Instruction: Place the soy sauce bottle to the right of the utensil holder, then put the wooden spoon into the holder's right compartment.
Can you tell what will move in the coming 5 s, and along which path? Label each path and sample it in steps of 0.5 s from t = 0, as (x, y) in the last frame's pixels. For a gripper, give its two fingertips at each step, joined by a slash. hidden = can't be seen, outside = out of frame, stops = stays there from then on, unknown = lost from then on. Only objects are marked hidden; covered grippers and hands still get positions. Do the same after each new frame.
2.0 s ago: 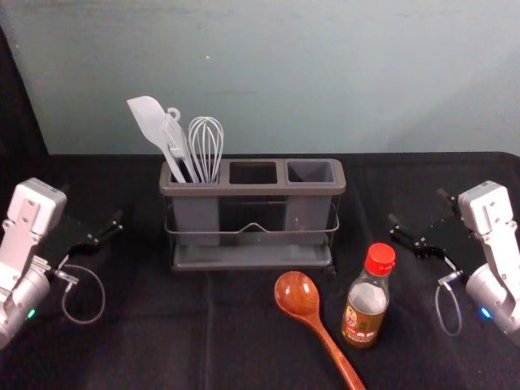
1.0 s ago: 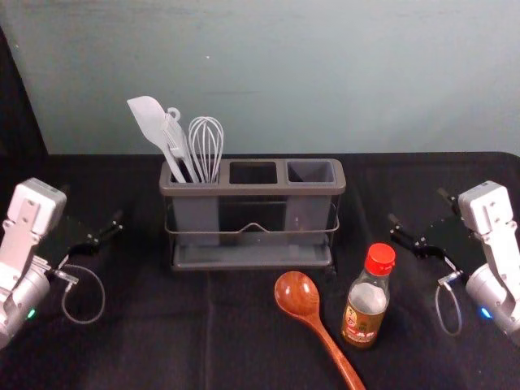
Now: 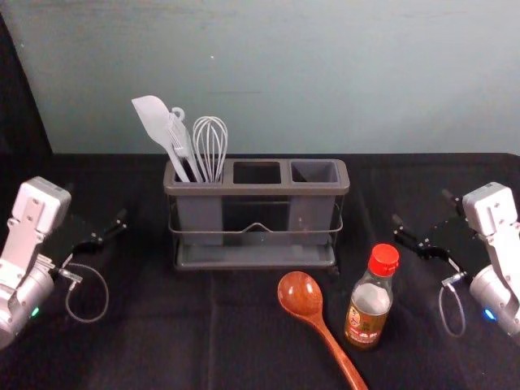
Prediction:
robot's right gripper: (395, 218)/(441, 193) (398, 225)/(446, 198) (440, 251)/(493, 221) (423, 293)/(468, 255) (371, 293)/(411, 252) (350, 270)/(391, 233) (343, 266)/(384, 231) (348, 269)/(389, 233) (350, 268)/(384, 238) (359, 261)/(375, 247) (362, 259)/(378, 245)

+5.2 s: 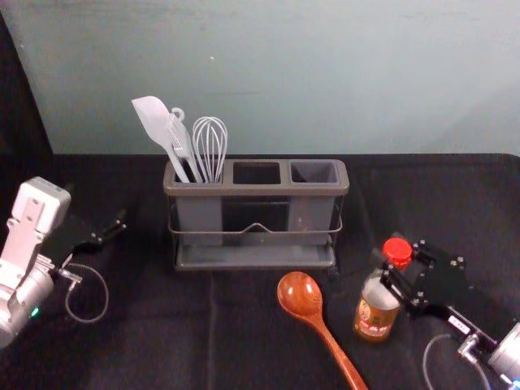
soy sauce bottle with red cap: (382, 292) (391, 256) (385, 232) (373, 219) (365, 212) stops
robot's right gripper: (373, 253)/(389, 239) (388, 220)/(405, 207) (385, 195)/(400, 183) (368, 183)/(383, 172) (361, 175)/(376, 164) (360, 172)/(375, 162) (359, 172)/(374, 163) (362, 167)/(377, 158) (358, 169)/(381, 156) (369, 164)/(411, 140) (359, 194)/(403, 163)

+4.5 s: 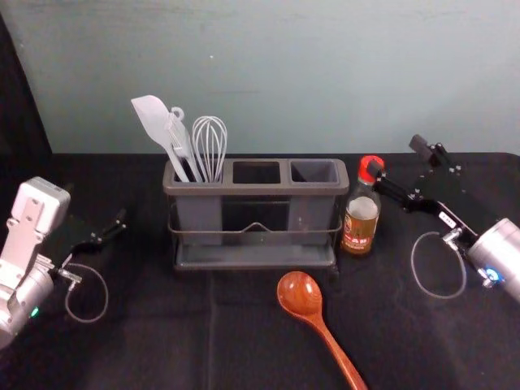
robot's right gripper: (369, 164)/(411, 140) (359, 194)/(403, 163) (316, 252)/(360, 215) (289, 280)/(331, 244) (289, 279)/(331, 243) (288, 281)/(330, 245) (276, 307)/(317, 270) (275, 316)/(318, 282) (277, 308)/(320, 279) (280, 301)/(322, 274) (278, 301)/(319, 274)

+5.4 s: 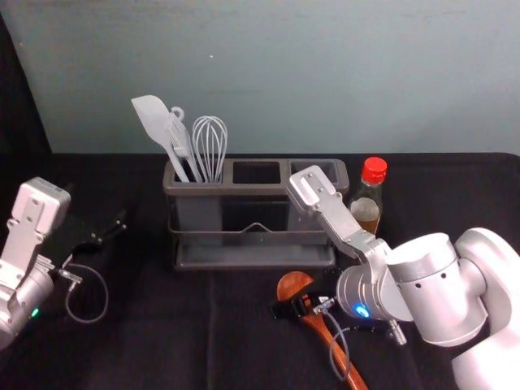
wooden spoon: (318, 323) (318, 323) (315, 323) (314, 323) (314, 324) (312, 327) (324, 305) (331, 258) (334, 257) (334, 246) (332, 198)
robot's right gripper: (273, 306)/(314, 279) (273, 308)/(314, 280) (274, 309)/(314, 281) (276, 309)/(313, 283) (277, 308)/(311, 285) (274, 316)/(308, 286) (281, 293)/(316, 257) (292, 240)/(335, 201) (294, 236)/(338, 198) (293, 236)/(338, 198) (293, 185)/(340, 143)

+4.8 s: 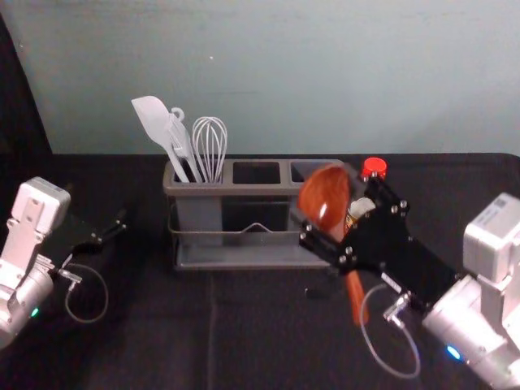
wooden spoon: (335, 229) (328, 151) (315, 111) (304, 84) (302, 105) (301, 126) (304, 146) (308, 157) (306, 165) (303, 172) (303, 174)
robot's right gripper: (293, 213)/(339, 174) (287, 135)/(334, 92) (272, 80)/(317, 37) (265, 60)/(311, 21) (263, 69)/(307, 34) (268, 98)/(311, 67) (271, 119)/(312, 90) (279, 130)/(320, 103) (279, 132)/(320, 106) (280, 126)/(331, 95) (336, 81)/(396, 51)

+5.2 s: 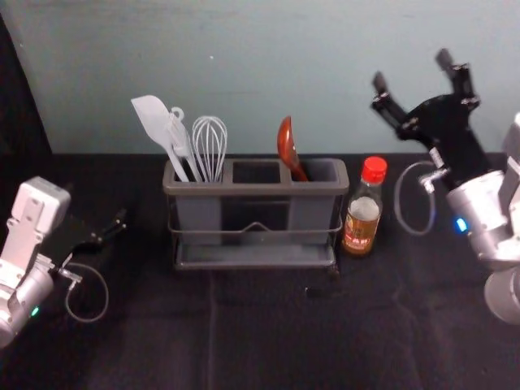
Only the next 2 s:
robot's right gripper: (373, 75)/(436, 51) (397, 120)/(454, 100) (402, 174)/(453, 157) (397, 176)/(447, 159) (397, 175)/(447, 158)

